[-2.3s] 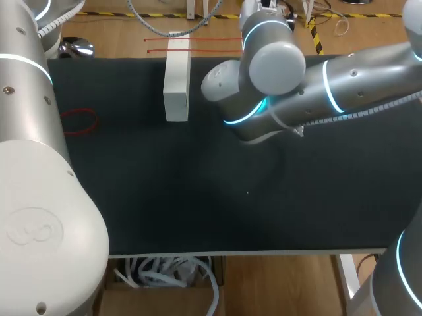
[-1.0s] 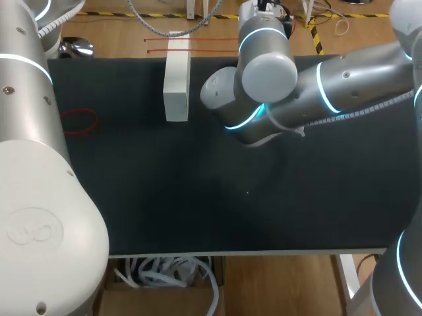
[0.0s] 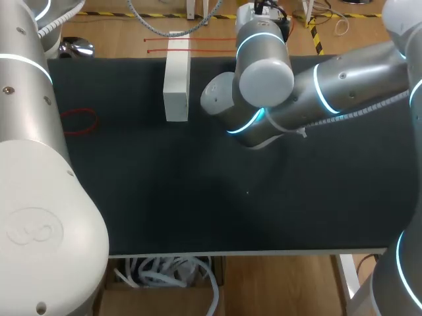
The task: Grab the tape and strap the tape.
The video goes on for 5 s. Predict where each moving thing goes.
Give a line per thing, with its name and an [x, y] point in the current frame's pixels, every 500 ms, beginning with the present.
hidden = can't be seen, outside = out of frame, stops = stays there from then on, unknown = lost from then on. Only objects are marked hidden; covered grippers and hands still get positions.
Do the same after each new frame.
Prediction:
robot's right gripper: [268, 3] outside [273, 4] [274, 4] [272, 4] [271, 1] [277, 6] [272, 3] [269, 6] [271, 6] [274, 6]

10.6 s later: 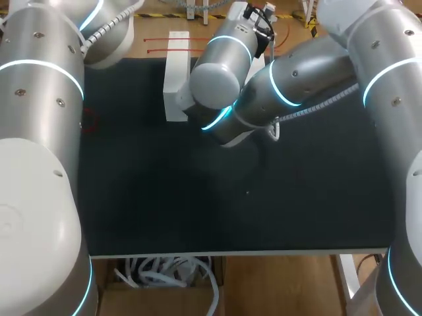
robot's right gripper: [269, 8] [271, 7] [269, 6] [267, 6] [264, 5] [261, 4] [259, 6] stops

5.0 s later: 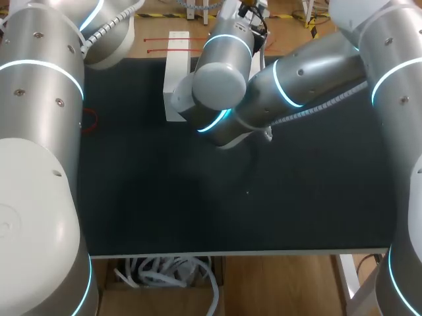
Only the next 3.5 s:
red zip tie: [263, 32] [265, 32] [265, 32] [266, 33] [266, 33] [264, 33] [236, 30] [200, 26]
robot's left gripper: [248, 1] [248, 1] [248, 1] [248, 1] [248, 1] [248, 1] outside [168, 7]
robot's right gripper: [257, 6] [258, 9] [265, 17] [304, 29] [309, 14] stops

